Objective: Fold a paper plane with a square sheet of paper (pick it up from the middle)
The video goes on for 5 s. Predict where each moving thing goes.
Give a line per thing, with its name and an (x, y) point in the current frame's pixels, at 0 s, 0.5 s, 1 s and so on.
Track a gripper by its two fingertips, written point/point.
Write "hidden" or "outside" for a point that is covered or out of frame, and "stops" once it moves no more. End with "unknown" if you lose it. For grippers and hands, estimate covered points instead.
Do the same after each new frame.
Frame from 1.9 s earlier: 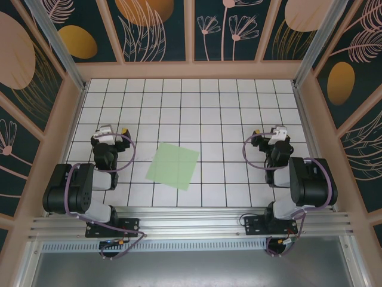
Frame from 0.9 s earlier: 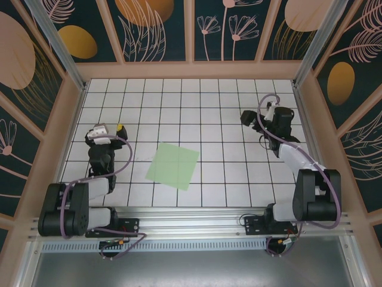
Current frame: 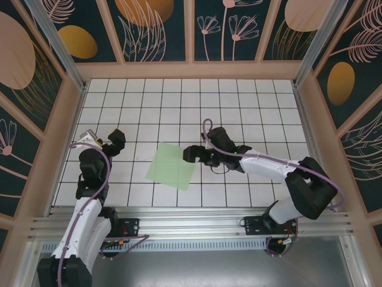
light green paper sheet: (173, 166) (173, 166) (188, 161) (196, 159) stops
robot's left gripper: (101, 139)/(117, 129) (108, 145)/(124, 136) (118, 144)/(131, 136) (127, 146)/(139, 138) (127, 145)/(140, 137) (138, 146)/(151, 140) (132, 143)/(146, 137) (135, 145)/(148, 138) stops
robot's right gripper: (185, 156)/(200, 159) (160, 174)/(175, 174) (182, 171)/(196, 171) (191, 158)/(207, 157) (183, 155)/(201, 155) (184, 151)/(202, 154) (185, 154)/(205, 151) (185, 157)/(204, 154) stops

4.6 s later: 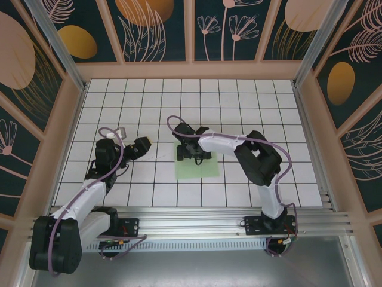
light green paper sheet: (195, 159) (195, 159) (195, 158) (195, 158) (195, 158) (196, 157) (196, 158) (196, 159) (195, 158) (187, 142) (198, 152)
robot's left gripper: (136, 145)/(149, 140) (137, 146)/(150, 140) (138, 147)/(150, 141) (139, 147)/(151, 142) (139, 147)/(151, 142) (139, 147)/(151, 142) (139, 148)/(152, 142) (139, 148)/(152, 142) (139, 148)/(152, 142) (140, 143)/(152, 137) (160, 140)/(172, 136)
robot's right gripper: (184, 157)/(204, 155) (186, 156)/(203, 155) (187, 156)/(203, 155) (183, 157)/(203, 155) (185, 157)/(202, 155) (187, 155)/(201, 154) (183, 156)/(203, 154) (185, 159)/(202, 157) (189, 158)/(198, 157) (185, 139)/(191, 141) (196, 148)/(203, 151)

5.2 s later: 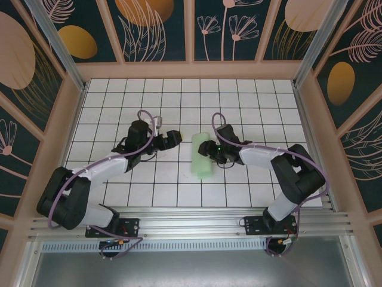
robot's left gripper: (169, 140)/(182, 136) (176, 141)/(188, 137) (177, 143)/(187, 139) (177, 143)/(187, 138) (176, 143)/(186, 139) (178, 144)/(185, 142) (178, 145)/(184, 142) (178, 145)/(184, 143) (178, 146)/(185, 144) (184, 147)/(186, 147) (186, 149)/(187, 148)

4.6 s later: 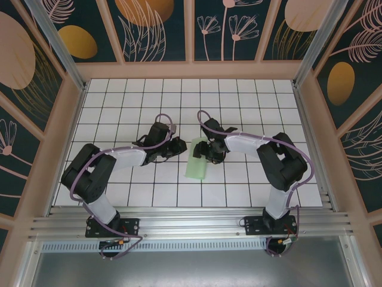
robot's left gripper: (185, 148)/(187, 147) (186, 149)/(187, 148) (187, 151)/(187, 151) (190, 153)/(190, 153) (191, 154)/(191, 154) stops
robot's right gripper: (198, 157)/(210, 160) (197, 157)/(211, 161) (198, 157)/(211, 161) (198, 158)/(211, 161) (197, 158)/(211, 161) (197, 158)/(211, 161) (197, 148)/(212, 152) (199, 152)/(200, 153) (202, 160)/(203, 161) (204, 164)/(205, 164) (202, 161)/(203, 162)

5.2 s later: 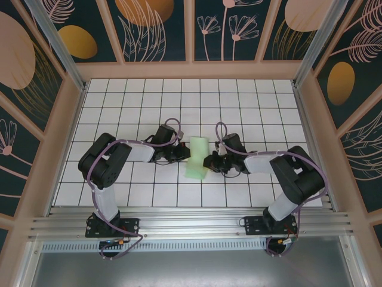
robot's right gripper: (203, 165)/(204, 166) (204, 168)/(205, 168) (202, 171)/(203, 172) (200, 173)/(201, 174) (201, 175)/(202, 176) (202, 178)/(203, 178) (202, 154)/(203, 155) (204, 158)/(205, 158) (204, 150)/(206, 151) (204, 153)/(206, 154) (205, 147)/(207, 148)

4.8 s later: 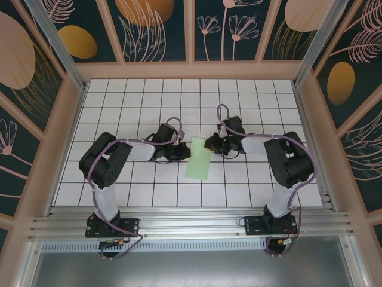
robot's left gripper: (191, 156)/(191, 156) (191, 156)/(191, 156) (191, 156)/(191, 156) (191, 156)/(191, 156) (191, 156)/(191, 156) (191, 156)/(191, 156) (190, 156)/(191, 156) (184, 151)/(190, 149) (184, 156)/(190, 153) (184, 159)/(190, 156) (184, 159)/(191, 156)
robot's right gripper: (205, 147)/(206, 148) (205, 147)/(207, 148) (207, 143)/(208, 144) (207, 140)/(208, 141) (207, 140)/(209, 141) (208, 139)/(209, 141) (211, 134)/(213, 136) (209, 155)/(213, 157) stops

